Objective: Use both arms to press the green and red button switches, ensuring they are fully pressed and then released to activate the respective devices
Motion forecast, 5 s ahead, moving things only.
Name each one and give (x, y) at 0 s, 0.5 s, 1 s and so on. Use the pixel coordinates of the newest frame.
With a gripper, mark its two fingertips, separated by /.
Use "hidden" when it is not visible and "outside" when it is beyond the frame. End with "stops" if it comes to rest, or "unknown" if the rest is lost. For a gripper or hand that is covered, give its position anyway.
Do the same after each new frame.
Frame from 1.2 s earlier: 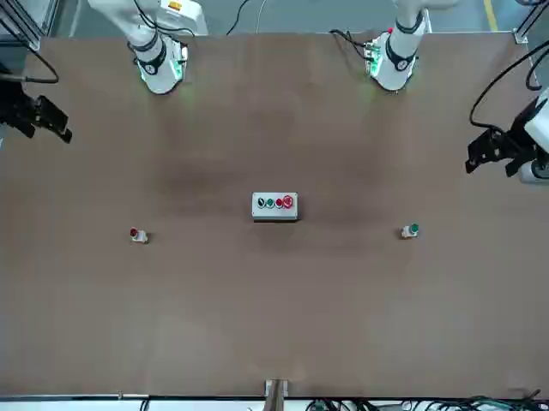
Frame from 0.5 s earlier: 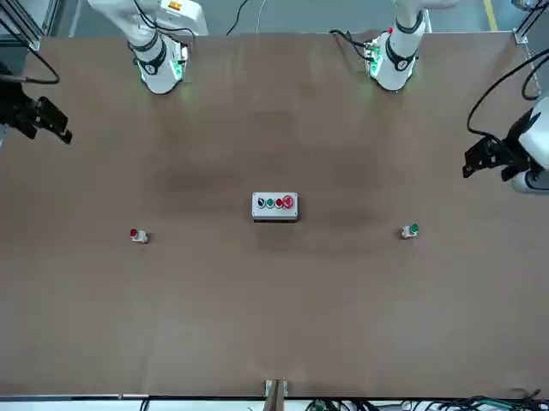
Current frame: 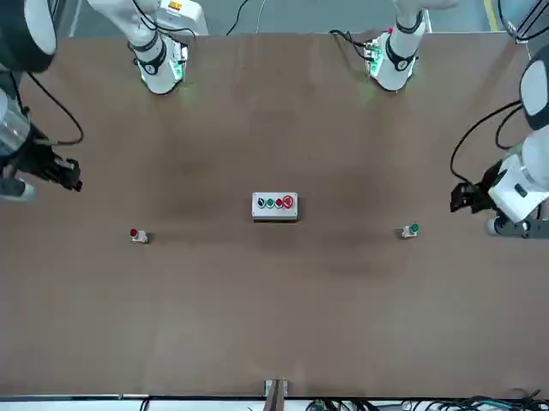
left gripper: (79, 190)/(81, 187) (95, 206)/(97, 203) (112, 223)/(113, 220) (120, 230)/(122, 227) (130, 235)/(130, 232) (132, 236)/(134, 233) (135, 237)/(137, 234) stops
right gripper: (453, 212)/(451, 208) (438, 218)/(437, 215) (424, 225)/(423, 223) (418, 225)/(417, 223) (413, 230)/(413, 228) stops

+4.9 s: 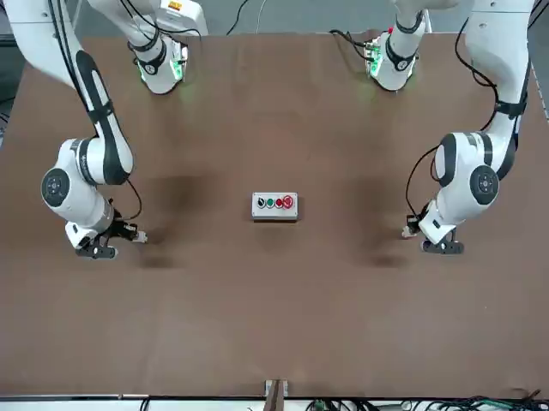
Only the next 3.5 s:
left gripper: (136, 239)/(138, 236) (136, 239)/(138, 236) (136, 238)/(138, 235) (136, 236)/(137, 234) (135, 236)/(137, 234) (132, 232)/(134, 230) (127, 226)/(129, 223) (111, 203)/(113, 201)
right gripper: (411, 232)/(410, 229) (411, 232)/(410, 229) (412, 232)/(411, 229) (413, 231)/(412, 229) (419, 228)/(418, 226) (433, 217)/(432, 215) (451, 202)/(449, 198) (468, 183)/(467, 179)

